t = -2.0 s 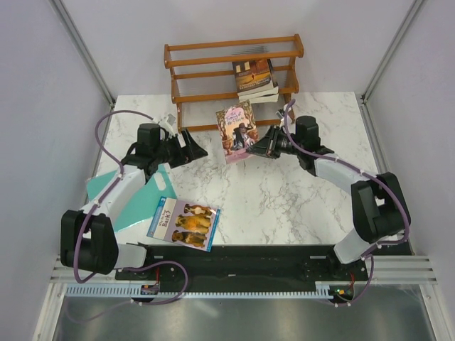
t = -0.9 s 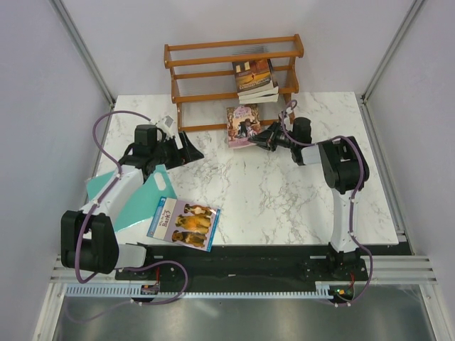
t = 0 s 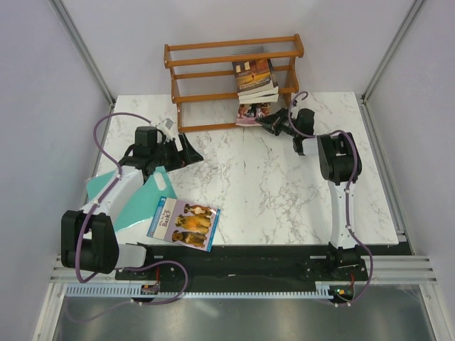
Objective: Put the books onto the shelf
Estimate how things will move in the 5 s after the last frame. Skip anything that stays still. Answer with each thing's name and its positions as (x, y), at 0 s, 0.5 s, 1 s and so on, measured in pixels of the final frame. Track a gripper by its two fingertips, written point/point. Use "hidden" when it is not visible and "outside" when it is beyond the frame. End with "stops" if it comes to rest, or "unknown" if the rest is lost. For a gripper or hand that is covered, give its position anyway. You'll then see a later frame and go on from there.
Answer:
robot's right gripper: (256, 121)/(257, 122) (255, 117)/(255, 118) (254, 114)/(256, 123) (256, 121)/(258, 130) (259, 134)/(261, 139) (261, 135)/(263, 140) (262, 132)/(264, 138) (259, 118)/(261, 123) (261, 129)/(264, 135) (263, 124)/(265, 129) (264, 126)/(265, 127)

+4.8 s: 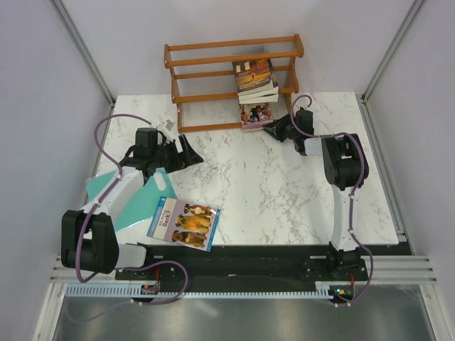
robot's left gripper: (187, 165)/(202, 160) (187, 165)/(202, 160) (187, 166)/(202, 161) (187, 166)/(202, 161) (187, 166)/(202, 161) (187, 167)/(202, 161) (182, 180)/(198, 172) (178, 221)/(194, 206) (181, 226)/(197, 210) (182, 226)/(197, 209) (181, 200)/(197, 186)
robot's right gripper: (264, 126)/(265, 128) (263, 126)/(263, 127) (263, 121)/(263, 122) (263, 113)/(263, 114) (261, 119)/(261, 119) (260, 121)/(263, 128) (247, 151)/(253, 158) (208, 187)/(224, 187) (195, 203)/(207, 202) (202, 210)/(207, 211) (206, 212)/(206, 212)

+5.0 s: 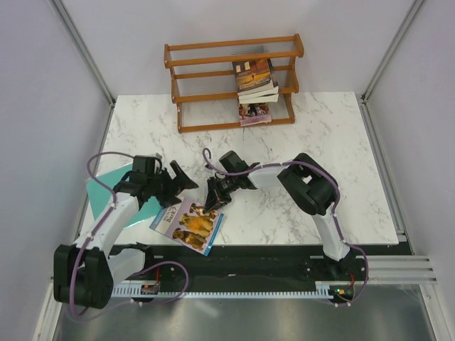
book with dogs on the cover: (187, 223) (197, 196) (207, 169) (214, 152) (216, 155) (220, 150) (225, 141) (226, 139) (229, 140) (229, 145) (228, 152)
robot's left gripper: (181, 200)/(197, 186) (176, 177)/(192, 166) (183, 168)/(197, 158) (196, 154)/(203, 147) (205, 139)/(205, 139) (208, 130)/(208, 130) (211, 125)/(211, 125) (212, 120)/(212, 120) (214, 123)/(214, 123) (197, 137)/(203, 129) (168, 132)/(184, 126)
robot's right gripper: (206, 212)/(206, 212) (225, 161)/(225, 161) (227, 155)/(227, 155) (226, 155)/(226, 155) (228, 168)/(237, 171) (238, 170)/(249, 176) (238, 163)/(245, 170) (237, 163)/(243, 170) (241, 165)/(241, 166) (238, 175)/(239, 175) (237, 175)/(237, 175)

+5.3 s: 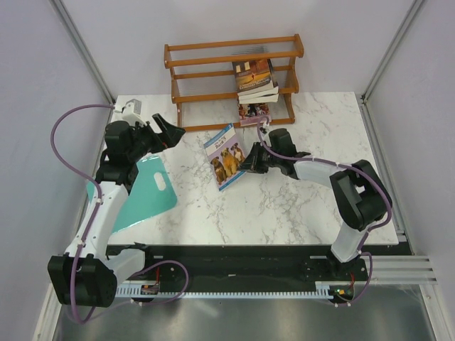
book with dogs on the cover: (227, 157) (229, 158) (232, 137) (238, 131) (245, 124) (250, 114) (252, 113) (254, 111) (257, 111) stops
robot's left gripper: (165, 135)/(183, 129) (166, 137)/(184, 132) (167, 141)/(185, 136) (167, 142)/(185, 137) (169, 144)/(186, 139) (169, 147)/(187, 142) (169, 147)/(187, 142) (170, 147)/(187, 142) stops
robot's right gripper: (239, 169)/(240, 169) (242, 170)/(243, 170) (243, 150)/(243, 150) (249, 142)/(249, 143) (254, 135)/(255, 136) (261, 119)/(263, 121) (264, 125)/(265, 127) (267, 119)/(268, 121) (273, 122)/(273, 124) (277, 119)/(277, 121) (275, 119)/(275, 121)

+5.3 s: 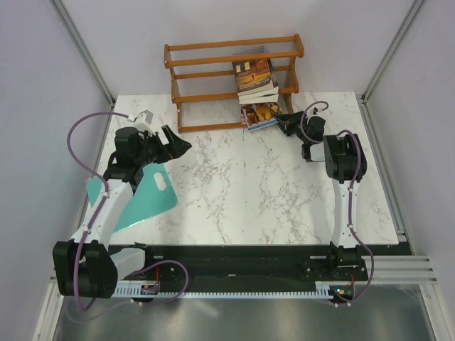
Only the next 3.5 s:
robot's right gripper: (274, 116)/(274, 118) (274, 112)/(274, 113) (275, 108)/(275, 110) (268, 108)/(268, 110) (268, 108)/(269, 114) (268, 107)/(274, 120) (281, 119)/(297, 131) (300, 143)/(320, 153)

